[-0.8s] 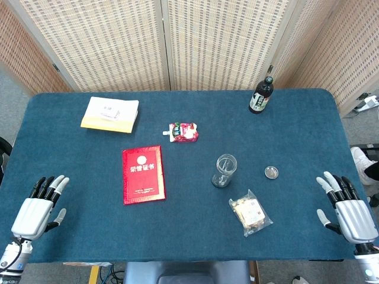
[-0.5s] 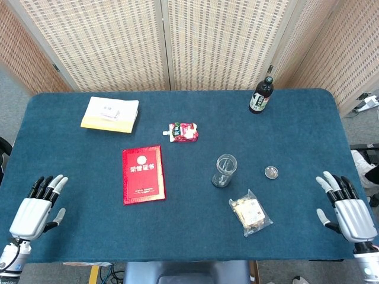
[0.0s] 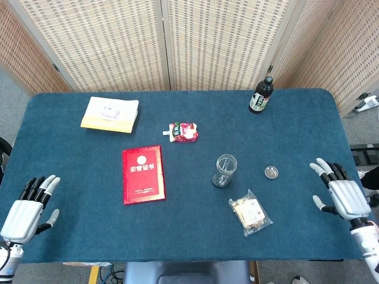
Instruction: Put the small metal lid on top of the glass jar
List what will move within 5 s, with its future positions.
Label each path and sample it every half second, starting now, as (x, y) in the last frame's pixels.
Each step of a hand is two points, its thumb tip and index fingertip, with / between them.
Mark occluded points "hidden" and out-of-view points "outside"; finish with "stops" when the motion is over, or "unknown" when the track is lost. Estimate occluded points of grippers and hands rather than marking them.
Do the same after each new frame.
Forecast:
small round metal lid: (271, 172) (271, 172) (271, 172) (271, 172) (271, 172) (271, 172) (271, 172) (271, 172) (271, 172) (270, 171) (265, 163)
left robot hand: (57, 211)/(59, 179) (52, 209)/(52, 178) (49, 208)/(48, 176) (48, 208)/(46, 176) (48, 208)/(46, 176) (48, 208)/(46, 176) (46, 208)/(44, 175) stops
right robot hand: (315, 198)/(312, 165) (302, 179)/(298, 160) (292, 172)/(288, 161) (288, 173)/(284, 164) (287, 174)/(283, 165) (286, 174)/(281, 166) (282, 175)/(277, 168) (278, 176)/(273, 169) (276, 177)/(272, 170) (274, 176)/(271, 168) (269, 167)/(265, 159)

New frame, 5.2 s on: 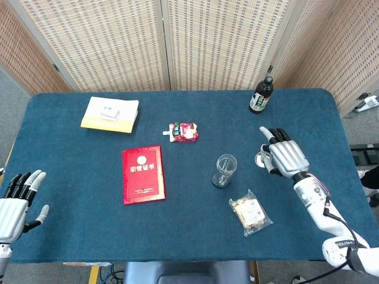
small round metal lid: (262, 160) (240, 156) (229, 161) (227, 163) stops
left robot hand: (47, 206)/(44, 173) (44, 207)/(41, 174) (41, 207)/(38, 174) (41, 207)/(37, 174) (42, 207)/(39, 173) (44, 206)/(41, 173) (43, 206)/(40, 173) (43, 206)/(40, 173) (42, 206)/(39, 173) (43, 206)/(40, 173) (47, 206)/(46, 174)
right robot hand: (266, 163)/(262, 155) (244, 159)/(240, 151) (233, 164)/(229, 156) (233, 166)/(228, 157) (241, 167)/(232, 151) (242, 174)/(232, 158) (243, 176)/(233, 160) (243, 177)/(233, 161) (246, 178)/(235, 160) (275, 187)/(266, 157) (308, 206)/(304, 172)

